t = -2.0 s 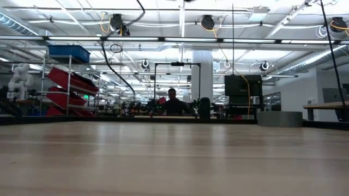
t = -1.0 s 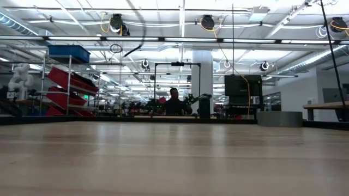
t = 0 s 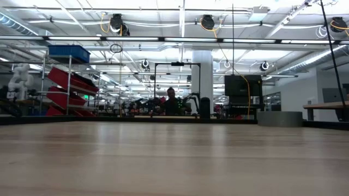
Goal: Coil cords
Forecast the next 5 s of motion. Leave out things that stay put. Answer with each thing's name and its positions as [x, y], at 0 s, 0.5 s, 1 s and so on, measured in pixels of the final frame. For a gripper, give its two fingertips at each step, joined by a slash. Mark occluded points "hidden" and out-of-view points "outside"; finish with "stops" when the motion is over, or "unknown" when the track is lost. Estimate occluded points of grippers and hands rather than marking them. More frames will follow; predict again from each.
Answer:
black cord: hidden hidden hidden hidden hidden [237, 46] [220, 66] [197, 78] [173, 88] [169, 90] [169, 88]
robot's right gripper: outside outside outside outside outside [232, 34]/[232, 34] [230, 86]/[230, 86] [208, 59]/[210, 61] [162, 8]/[170, 12] [141, 5]/[150, 10] [142, 10]/[143, 10]

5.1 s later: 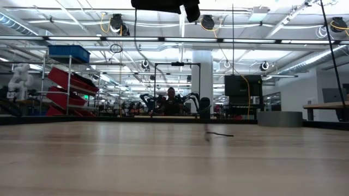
black cord: [169, 87] [180, 81] [148, 59] [84, 24] [255, 46] [278, 84] [274, 103] [246, 97] [163, 85] [161, 90] [162, 90]
robot's right gripper: [142, 8]/[143, 8] outside outside outside outside outside [242, 43]/[242, 43] [217, 72]/[218, 71] [186, 40]/[191, 40] outside outside/[160, 1]

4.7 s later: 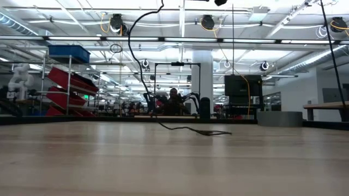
black cord: [162, 90] [161, 90] [160, 90] [160, 90] [150, 90] [101, 87] [92, 90] [146, 79] [178, 82] [196, 92] [205, 101]
robot's right gripper: outside/[164, 1] outside outside [161, 1]/[161, 1] outside outside outside outside outside outside outside

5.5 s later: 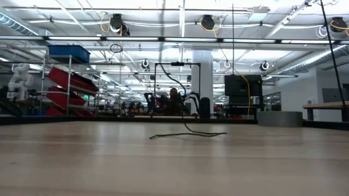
black cord: [180, 101] [171, 99] [177, 100] [176, 99] [191, 97] [209, 92] [218, 83] [225, 88] [237, 100] [231, 109] [198, 111]
robot's right gripper: outside outside outside outside outside outside outside outside [236, 55]/[236, 55] [225, 54]/[225, 54] outside

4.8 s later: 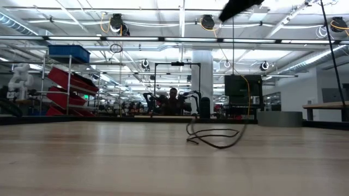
black cord: [217, 112] [179, 110] [176, 112] [175, 111] [173, 111] [172, 110] [170, 109] [168, 107] [156, 101] [129, 92] [176, 103]
robot's right gripper: [216, 10]/[216, 12] outside outside outside outside outside outside outside outside outside outside

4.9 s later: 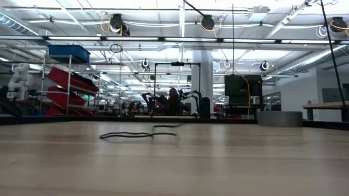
black cord: [172, 101] [191, 110] [206, 116] [214, 117] [167, 117] [171, 116] [172, 116] [171, 116] [170, 116] [166, 115] [155, 120]
robot's right gripper: outside outside outside [244, 43]/[244, 42] [218, 33]/[219, 31] outside outside outside outside outside outside

